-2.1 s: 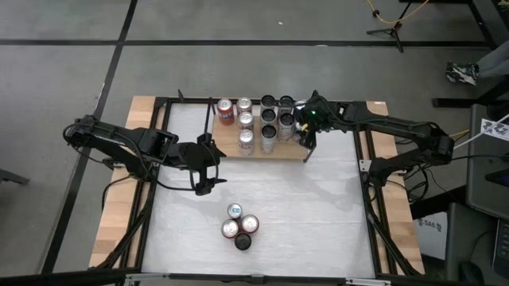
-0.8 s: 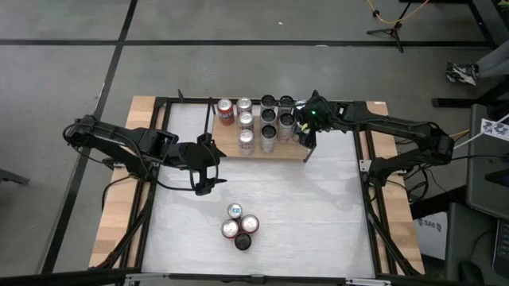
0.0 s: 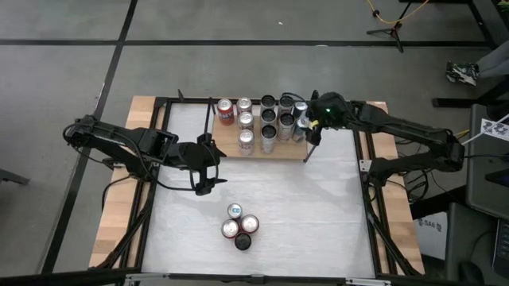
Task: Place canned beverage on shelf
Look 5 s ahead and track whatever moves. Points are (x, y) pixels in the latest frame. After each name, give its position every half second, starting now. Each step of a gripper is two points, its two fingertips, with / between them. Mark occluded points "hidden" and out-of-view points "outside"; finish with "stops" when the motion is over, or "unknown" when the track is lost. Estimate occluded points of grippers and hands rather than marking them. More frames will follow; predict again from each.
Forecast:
robot's left gripper: (227, 157)/(227, 180) (231, 158)/(232, 181) (230, 184)/(230, 207) (219, 219)/(220, 241) (221, 220)/(226, 241) (224, 222)/(231, 242) (224, 224)/(232, 243) (228, 221)/(237, 239) (229, 218)/(239, 235) (228, 219)/(235, 233) (223, 219)/(225, 236)
robot's right gripper: (300, 128)/(308, 111) (306, 125)/(314, 108) (302, 137)/(305, 120) (301, 150)/(300, 131) (302, 168)/(299, 147) (297, 178)/(293, 157) (288, 180)/(285, 159) stops

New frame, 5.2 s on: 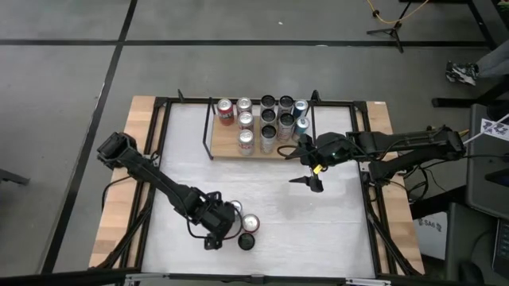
red soda can: (230, 227) (230, 228) (231, 230) (219, 240) (213, 245) (216, 247) (217, 247) (219, 246) stops
robot's left gripper: (224, 217)/(224, 234) (233, 221)/(228, 239) (237, 223)/(229, 240) (222, 235)/(211, 250) (222, 238)/(209, 255) (225, 240)/(212, 257) (226, 239)/(214, 256) (228, 237)/(216, 254) (229, 234)/(217, 253) (225, 237)/(216, 257) (224, 229)/(218, 250)

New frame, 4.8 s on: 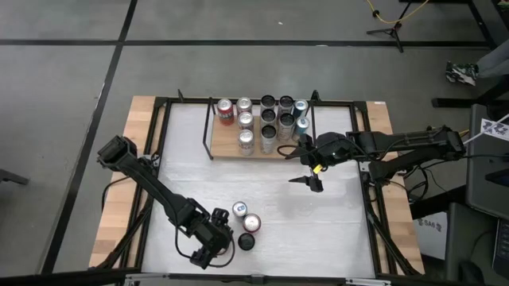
robot's left gripper: (226, 235)/(217, 256) (225, 228)/(225, 249) (216, 228)/(228, 244) (212, 229)/(226, 244) (215, 230)/(228, 245) (216, 230)/(228, 246) (216, 233)/(228, 249) (217, 234)/(228, 251) (214, 239)/(224, 257) (218, 240)/(229, 257) (220, 238)/(231, 254)

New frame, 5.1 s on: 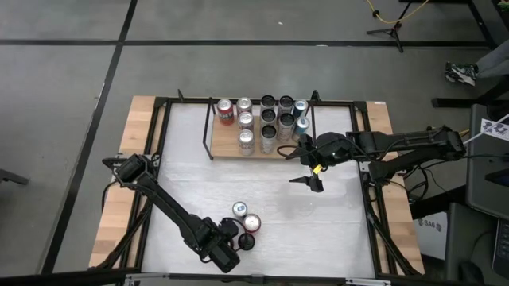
red soda can: (224, 238) (223, 235) (225, 220) (224, 176) (227, 140) (227, 137) (227, 136) (228, 136) stops
robot's left gripper: (220, 238)/(231, 254) (218, 235)/(226, 249) (218, 216)/(224, 232) (218, 173)/(222, 189) (222, 137)/(224, 153) (221, 131)/(223, 145) (222, 131)/(224, 144) (222, 131)/(225, 144) (223, 132)/(226, 146) (224, 131)/(227, 144) (225, 135)/(228, 148)

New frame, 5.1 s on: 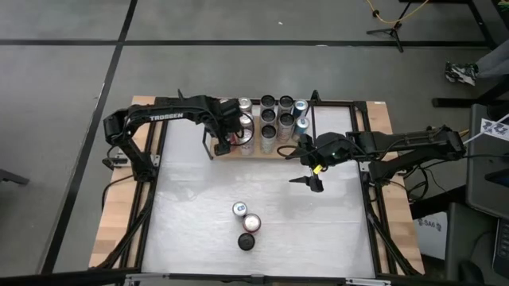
red soda can: (230, 140) (229, 139) (227, 136) (227, 136) (227, 136) (227, 136) (227, 135) (227, 135) (227, 134) (226, 129) (225, 126)
robot's left gripper: (225, 135)/(228, 148) (225, 133)/(228, 148) (224, 131)/(228, 146) (222, 128)/(227, 143) (218, 119)/(223, 135) (218, 123)/(227, 137) (227, 142)/(232, 156) (232, 148)/(235, 159) (229, 137)/(232, 147) (227, 130)/(231, 139) (228, 127)/(232, 137)

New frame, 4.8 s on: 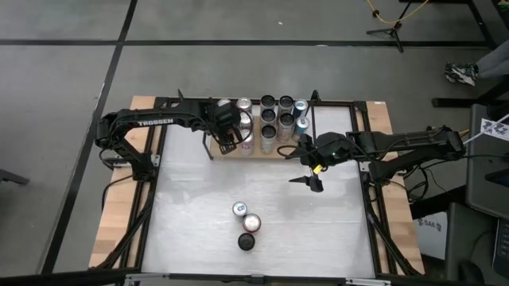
robot's left gripper: (227, 128)/(231, 137) (228, 127)/(232, 137) (228, 128)/(232, 138) (230, 148)/(233, 158) (231, 165)/(233, 176) (237, 180)/(236, 193) (238, 183)/(236, 197) (242, 182)/(240, 203) (235, 191)/(232, 214) (236, 200)/(232, 221) (239, 196)/(239, 218)

